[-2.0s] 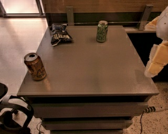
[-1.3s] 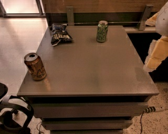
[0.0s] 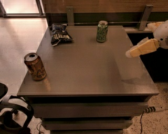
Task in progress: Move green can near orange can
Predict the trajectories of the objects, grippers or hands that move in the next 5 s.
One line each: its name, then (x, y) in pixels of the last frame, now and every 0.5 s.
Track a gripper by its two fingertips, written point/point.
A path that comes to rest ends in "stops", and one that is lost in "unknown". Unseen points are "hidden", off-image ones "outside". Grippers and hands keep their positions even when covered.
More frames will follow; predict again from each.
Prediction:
robot gripper: (127, 54)/(148, 25) (122, 50)/(145, 24) (117, 46)/(142, 23) (110, 40)/(135, 20) (106, 36)/(131, 20) (102, 33)/(126, 21) (98, 33)/(119, 22) (94, 32)/(112, 23) (93, 30)/(105, 24) (94, 29)/(101, 24) (94, 29)/(99, 25)

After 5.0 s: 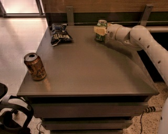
green can: (101, 31) (100, 30) (98, 30) (95, 30) (91, 32) (84, 37) (82, 39) (77, 40) (71, 44) (67, 50) (64, 56)
robot gripper: (94, 29)/(99, 25) (93, 29)/(98, 24) (91, 29)/(95, 24) (87, 29)/(92, 23) (83, 31)/(88, 25) (76, 36)/(81, 29) (73, 38)/(79, 30) (69, 40)/(74, 31) (61, 44)/(67, 35) (57, 50)/(64, 40) (53, 57)/(60, 46)

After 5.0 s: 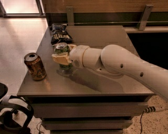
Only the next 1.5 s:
green can: (64, 56) (63, 61) (62, 62) (62, 62)
robot gripper: (53, 57)/(60, 46) (52, 62)/(60, 51) (51, 63)/(59, 52) (51, 63)/(59, 52)

